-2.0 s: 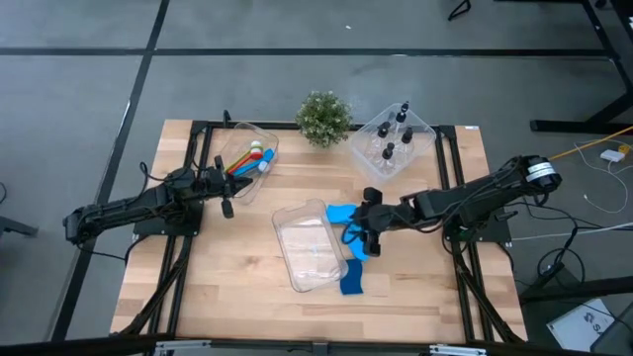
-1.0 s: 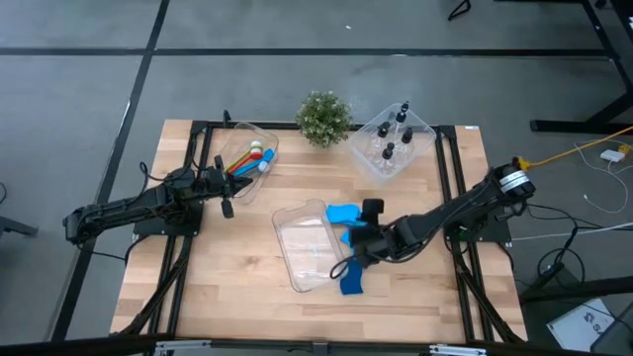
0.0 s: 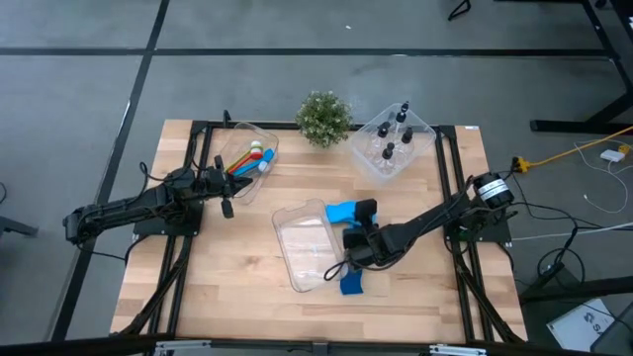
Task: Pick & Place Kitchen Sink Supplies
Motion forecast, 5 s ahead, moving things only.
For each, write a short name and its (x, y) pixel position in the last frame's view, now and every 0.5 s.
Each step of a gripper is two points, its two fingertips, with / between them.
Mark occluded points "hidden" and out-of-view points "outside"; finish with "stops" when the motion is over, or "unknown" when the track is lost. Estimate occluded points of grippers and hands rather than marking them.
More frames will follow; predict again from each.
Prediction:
light blue sponge: (341, 212) (342, 211) (341, 210) (342, 207) (345, 205) (355, 208) (359, 214) (359, 215) (353, 214) (341, 212) (341, 212)
two-tone blue sponge: (365, 224) (365, 224) (366, 221) (368, 220) hidden hidden hidden (415, 245) hidden (374, 218) (375, 222)
robot's right gripper: (354, 224)/(354, 212) (361, 219)/(360, 208) (353, 216)/(353, 205) (355, 212)/(355, 210) (359, 208)/(359, 207) (369, 207)/(369, 206) (397, 230)/(397, 229) (413, 249)/(414, 248) (400, 239)/(400, 238) (383, 226)/(383, 226) (382, 233)/(382, 233)

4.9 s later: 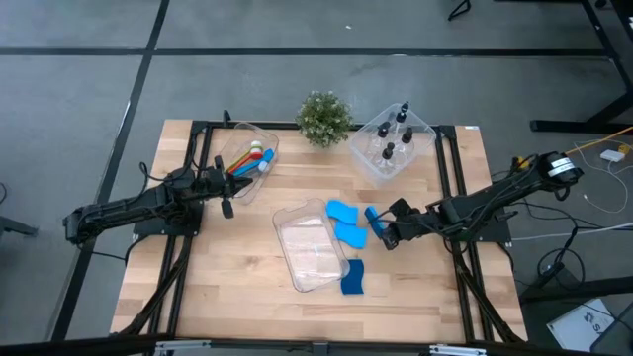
robot's right gripper: (382, 233)/(382, 233) (382, 233)/(384, 232) (382, 233)/(384, 232) (378, 236)/(384, 231) (386, 229)/(390, 221) (385, 242)/(386, 234) (397, 253)/(398, 248) (399, 254)/(399, 250) (395, 261)/(394, 258) (385, 242)/(383, 240) (378, 239)/(376, 237)

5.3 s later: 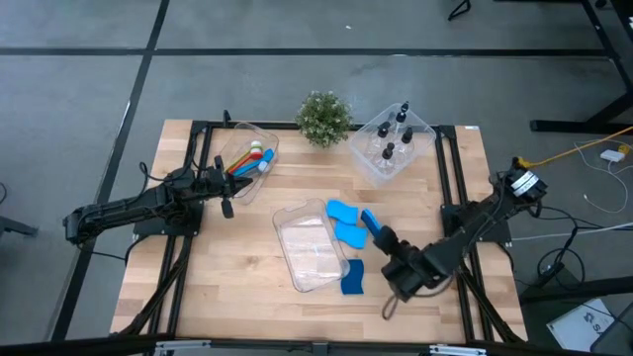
two-tone blue sponge: (373, 224) (373, 224) (373, 224) (373, 224) (373, 224) (373, 224) (373, 224) (373, 224) (365, 229) (357, 235) (340, 236)
robot's right gripper: (381, 242)/(379, 240) (393, 252)/(391, 252) (392, 239)/(390, 240) (394, 245)/(385, 250) (391, 243)/(380, 249) (386, 233)/(375, 239) (385, 228)/(374, 232) (374, 233)/(374, 233) (363, 237)/(362, 237) (353, 240)/(352, 239) (340, 236)/(341, 234)

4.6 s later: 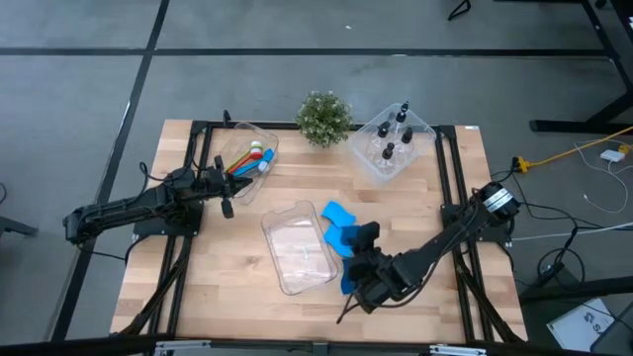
two-tone blue sponge: (356, 236) (336, 236) (316, 234) (295, 229) stops
robot's right gripper: (349, 239)/(349, 238) (336, 237)/(337, 236) (314, 230)/(314, 228) (294, 227)/(294, 225) (291, 230)/(291, 229) stops

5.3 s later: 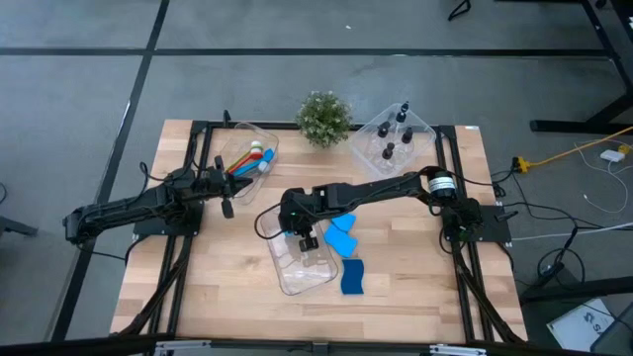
robot's right gripper: (289, 229)/(289, 226) (291, 231)/(289, 224) (289, 231)/(287, 222) (288, 228)/(286, 219) (290, 227)/(288, 217) (315, 252)/(314, 243) (347, 286)/(346, 276) (351, 289)/(353, 280) (347, 297)/(349, 278) (348, 300)/(349, 280) (346, 302)/(345, 284)

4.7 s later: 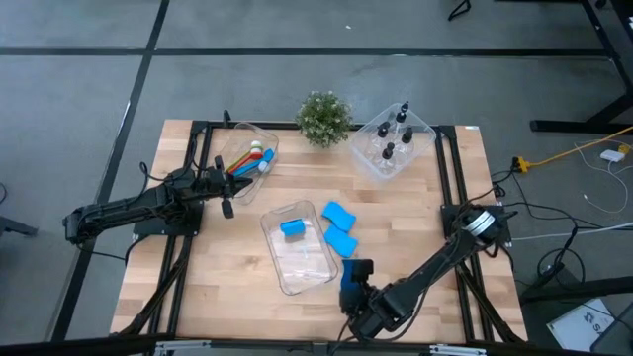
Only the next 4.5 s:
dark blue sponge: (352, 277) (352, 277) (353, 275) (353, 269) (367, 272) (366, 294) (364, 315) (361, 320) (358, 321) (355, 322)
robot's right gripper: (347, 296)/(347, 278) (350, 302)/(349, 284) (351, 290)/(352, 279) (350, 282)/(351, 281) (363, 280)/(364, 280) (374, 292)/(374, 292) (363, 317)/(363, 316) (357, 319)/(357, 319) (352, 324)/(352, 323) (351, 322)/(351, 322)

